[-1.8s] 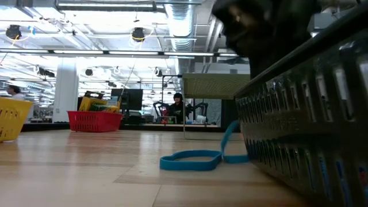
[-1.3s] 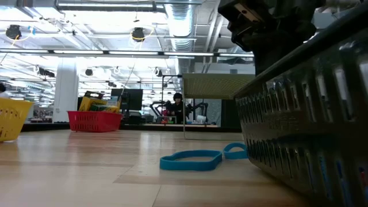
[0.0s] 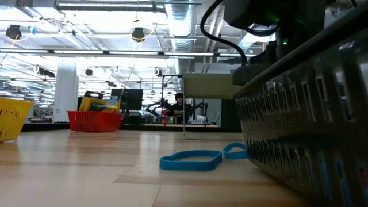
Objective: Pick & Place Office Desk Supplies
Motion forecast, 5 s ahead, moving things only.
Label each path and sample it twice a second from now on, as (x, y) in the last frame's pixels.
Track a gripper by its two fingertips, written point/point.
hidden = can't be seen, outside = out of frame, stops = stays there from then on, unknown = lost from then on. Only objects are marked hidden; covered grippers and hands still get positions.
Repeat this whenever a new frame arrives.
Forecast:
robot's right gripper: (284, 145)/(295, 144) (286, 149)/(287, 148) (258, 68)/(258, 68) outside outside outside outside outside outside outside outside

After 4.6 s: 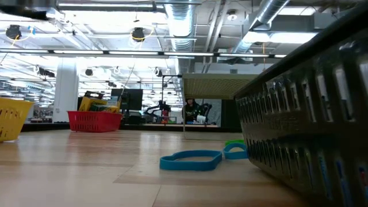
green rubber band: (240, 144) (240, 144) (240, 144) (240, 144) (240, 144) (240, 144) (240, 144) (239, 125) (236, 77) (234, 30) hidden
robot's left gripper: outside outside outside outside outside (14, 47)/(29, 26) (23, 35)/(37, 12) (23, 33)/(37, 10) (26, 24)/outside outside outside
robot's right gripper: outside outside outside outside outside (248, 91)/(259, 92) (254, 126)/(267, 127) (261, 143)/(271, 144) (264, 143)/(265, 143) (228, 54)/(228, 54) outside

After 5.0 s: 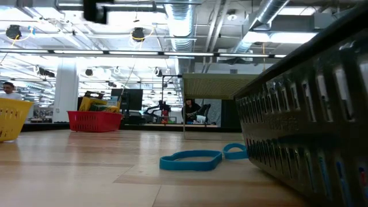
robot's right gripper: outside outside outside outside outside outside outside outside outside outside/(228, 6) (218, 9)/(232, 24)

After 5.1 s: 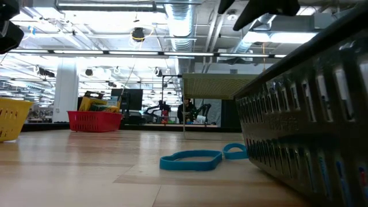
blue rubber band: (240, 151) (240, 151) (240, 151) (240, 151) (235, 144) (221, 126) (207, 108) (198, 98) hidden hidden hidden
robot's left gripper: outside (10, 50)/(34, 18) outside outside outside outside outside outside outside outside outside
robot's right gripper: (219, 12)/(233, 27) (229, 49)/(243, 60) (236, 77)/(244, 84) (225, 94)/(242, 104) (229, 134)/(250, 139) (229, 150)/(248, 153) (240, 151)/(240, 151) (169, 17)/(169, 17) outside outside outside

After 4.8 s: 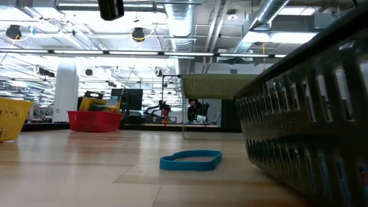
robot's left gripper: outside outside outside outside outside outside outside (156, 60)/(143, 41) (199, 124)/(189, 122) (206, 144)/(203, 148) (209, 156)/(210, 157)
robot's right gripper: outside outside outside outside outside outside outside/(275, 7) outside outside stops

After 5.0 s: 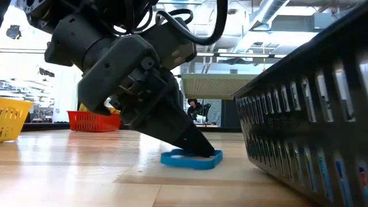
blue rubber band: (191, 159) (177, 74) (46, 8) hidden hidden hidden hidden hidden hidden hidden hidden
robot's left gripper: (209, 156)/(210, 157) (195, 81)/(195, 80) (66, 19)/(66, 19) outside outside (62, 56)/(53, 24) (120, 47)/(116, 30) (99, 53)/(91, 38) (90, 51)/(80, 39) (91, 49)/(80, 37) (93, 55)/(84, 43)

